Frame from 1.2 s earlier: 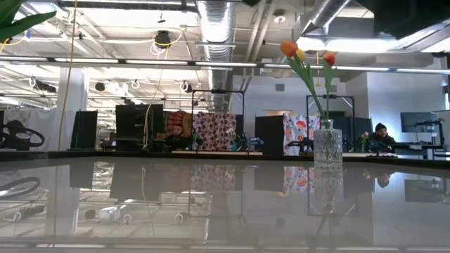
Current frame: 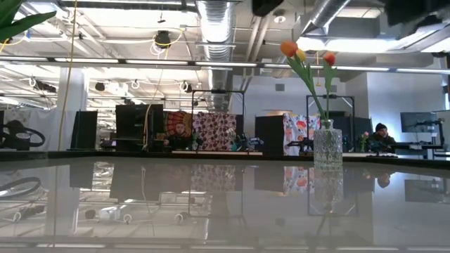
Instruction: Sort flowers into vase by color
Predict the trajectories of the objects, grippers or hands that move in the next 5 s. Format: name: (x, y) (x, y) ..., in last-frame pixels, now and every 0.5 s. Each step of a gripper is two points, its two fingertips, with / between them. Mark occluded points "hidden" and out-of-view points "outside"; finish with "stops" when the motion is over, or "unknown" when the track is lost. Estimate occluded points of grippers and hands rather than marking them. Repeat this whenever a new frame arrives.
yellow tulip: hidden hidden (338, 24) (337, 29) (332, 37) (320, 62) (305, 77) stops
robot's left gripper: outside outside outside outside outside outside outside outside outside outside (78, 28)/(84, 25)
robot's right gripper: outside (326, 22)/(326, 22) (334, 62)/(334, 62) (333, 77)/(333, 77) (332, 74)/(332, 74) (327, 96)/(327, 96) (334, 100)/(339, 100) (342, 73)/(343, 79) (348, 50)/(346, 56) (347, 54)/(347, 54) (347, 54)/(347, 54)

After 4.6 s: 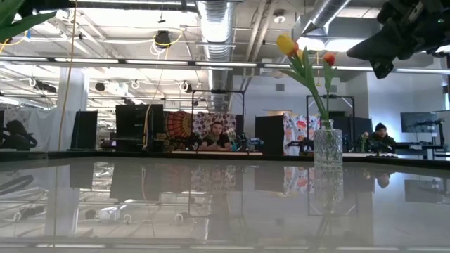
robot's left gripper: (77, 2)/outside (78, 33)/(84, 31) (87, 36)/(92, 32) (94, 56)/(100, 52) (110, 71)/(114, 68) (119, 67)/(119, 64) (120, 69)/(120, 69) stops
robot's right gripper: (347, 54)/(347, 54) (347, 54)/(347, 54) (349, 52)/(348, 53) (351, 49)/(351, 50) (353, 48)/(353, 49) (353, 48)/(353, 49) (348, 66)/(348, 66) (351, 94)/(351, 95) (350, 105)/(349, 106) stops

